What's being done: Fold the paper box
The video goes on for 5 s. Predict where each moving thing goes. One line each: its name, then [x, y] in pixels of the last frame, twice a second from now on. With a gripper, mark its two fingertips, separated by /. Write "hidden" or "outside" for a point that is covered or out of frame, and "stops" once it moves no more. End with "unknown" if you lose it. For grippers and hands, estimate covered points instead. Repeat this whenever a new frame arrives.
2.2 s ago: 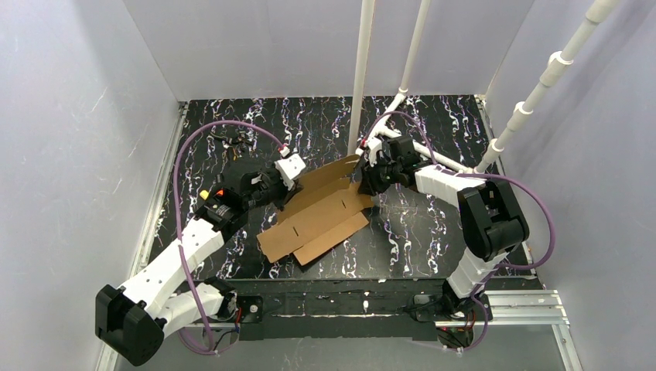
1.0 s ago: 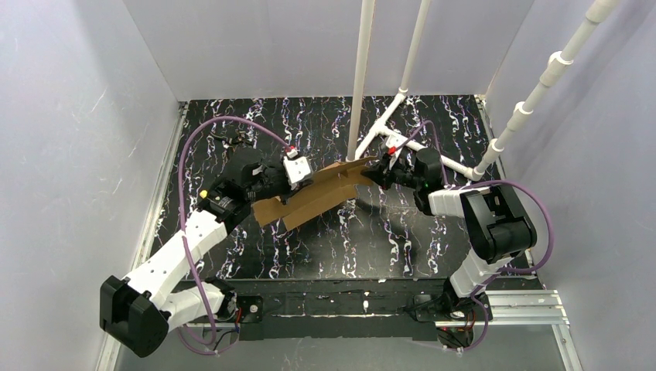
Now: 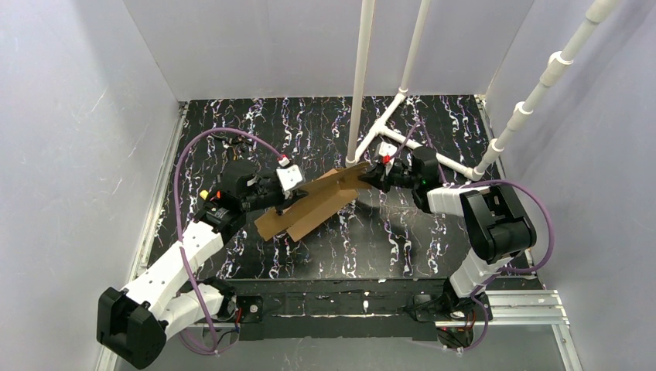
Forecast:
brown cardboard box blank: [312, 203] [313, 204] [317, 208] [318, 211] [313, 206] [308, 194] [308, 189] [309, 187] stops
robot's left gripper: [309, 192]/[309, 193] [305, 190]/[306, 191] [303, 191]/[304, 192] [302, 190]/[302, 191] [298, 186]/[299, 186] [297, 182]/[298, 183] [293, 173]/[293, 174] [291, 173]/[291, 174] [291, 176]/[292, 177] [290, 175]/[291, 176] [291, 170]/[292, 170]
robot's right gripper: [358, 176]/[358, 176] [355, 171]/[355, 169] [360, 177]/[360, 172] [362, 186]/[363, 178] [364, 191]/[368, 176] [361, 185]/[370, 172] [367, 190]/[376, 175] [356, 196]/[367, 185] [353, 193]/[362, 178] stops

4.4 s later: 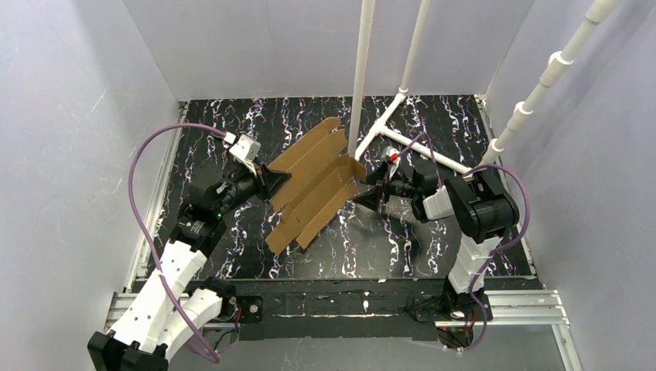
brown cardboard box blank: [311, 185] [311, 183] [312, 183] [314, 185] [318, 188] [318, 190] [317, 192] [319, 196] [321, 203] [324, 209] [323, 201]
robot's left gripper: [290, 172]/[291, 173] [291, 170]/[292, 170] [290, 168]/[291, 169] [291, 168]/[292, 169] [302, 171]/[303, 171] [307, 176]/[308, 177] [306, 179]/[306, 180] [305, 182]/[306, 183] [306, 186]/[306, 186] [306, 188]/[306, 189] [305, 181]/[306, 182]
robot's right gripper: [353, 197]/[360, 180] [352, 192]/[357, 177] [355, 189]/[356, 184] [354, 192]/[354, 192] [357, 189]/[357, 189] [358, 191]/[358, 191] [358, 194]/[358, 193] [361, 195]/[366, 188] [367, 194]/[375, 181] [371, 187]/[378, 176] [370, 184]/[370, 184]

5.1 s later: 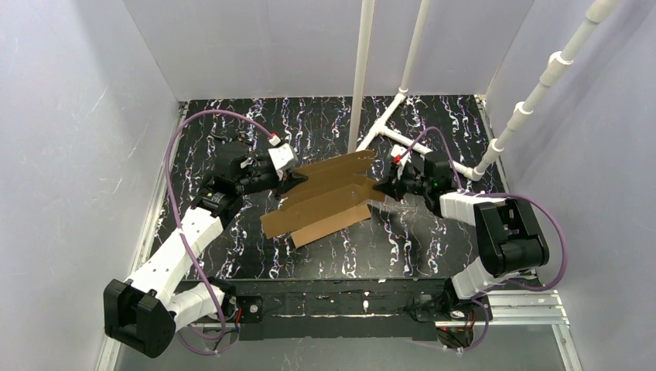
brown cardboard box blank: [323, 199] [323, 198] [319, 189] [318, 194] [316, 201] [314, 203] [312, 205] [311, 206] [311, 204] [313, 196] [314, 188]
robot's left gripper: [308, 176]/[308, 177] [308, 183]/[309, 184] [310, 175]/[311, 176] [310, 180]/[310, 181] [308, 191]/[308, 192] [306, 192]/[306, 193] [303, 195]/[304, 196] [302, 195]/[302, 196] [300, 195]/[300, 196] [299, 183]/[300, 184] [300, 173]/[301, 173]
robot's right gripper: [373, 185]/[373, 185] [375, 178]/[375, 178] [371, 170]/[371, 170] [369, 172]/[369, 172] [366, 181]/[366, 181] [365, 184]/[365, 184] [366, 189]/[366, 189] [364, 192]/[364, 192] [363, 196]/[363, 196] [363, 177]/[363, 177] [362, 172]/[362, 172]

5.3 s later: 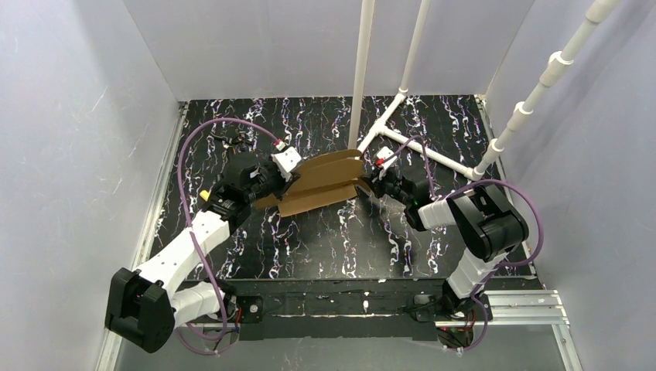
brown cardboard box blank: [315, 183] [313, 188] [311, 190] [309, 191] [307, 190] [304, 190] [306, 180] [306, 180] [307, 193] [308, 201] [308, 200]
robot's left gripper: [298, 173]/[299, 174] [295, 178]/[295, 178] [293, 182]/[293, 183] [291, 182]/[292, 183] [289, 181]/[289, 182] [285, 178]/[286, 178] [290, 170]/[290, 171] [296, 167]/[297, 167] [292, 179]/[292, 180] stops
robot's right gripper: [361, 175]/[361, 175] [359, 182]/[359, 182] [357, 183]/[357, 183] [356, 184]/[356, 184] [351, 188]/[352, 187] [350, 189]/[350, 189] [347, 179]/[347, 179] [346, 175]/[346, 175] [336, 182]/[339, 178] [354, 172]/[361, 162] [351, 185]/[355, 179]

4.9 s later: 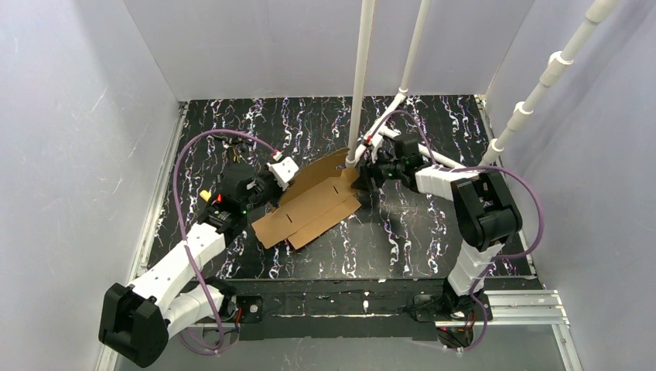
robot's left gripper: [294, 180]/[295, 181] [295, 179]/[296, 180] [303, 176]/[304, 177] [306, 182]/[306, 183] [306, 187]/[307, 188] [305, 190]/[306, 191] [306, 191]/[306, 192] stops
robot's right gripper: [351, 185]/[358, 175] [356, 175]/[356, 175] [355, 166]/[355, 166] [360, 175]/[360, 175] [358, 180]/[359, 180] [355, 186]/[356, 184] [352, 198]/[355, 191] [354, 199]/[357, 185] [368, 195]/[371, 180] [370, 163]/[373, 158] [355, 169]/[361, 160]

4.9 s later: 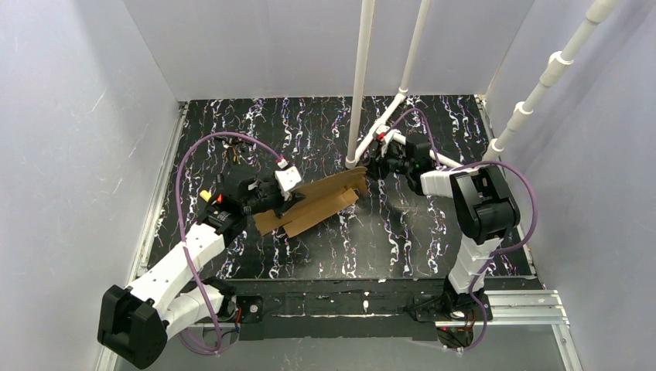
robot's right gripper: [358, 168]/[362, 161] [353, 177]/[357, 166] [352, 185]/[355, 172] [351, 188]/[353, 174] [352, 193]/[353, 179] [346, 197]/[347, 187] [344, 196]/[346, 187] [340, 191]/[344, 183] [338, 193]/[344, 184] [336, 196]/[342, 188] [338, 188]/[338, 188]

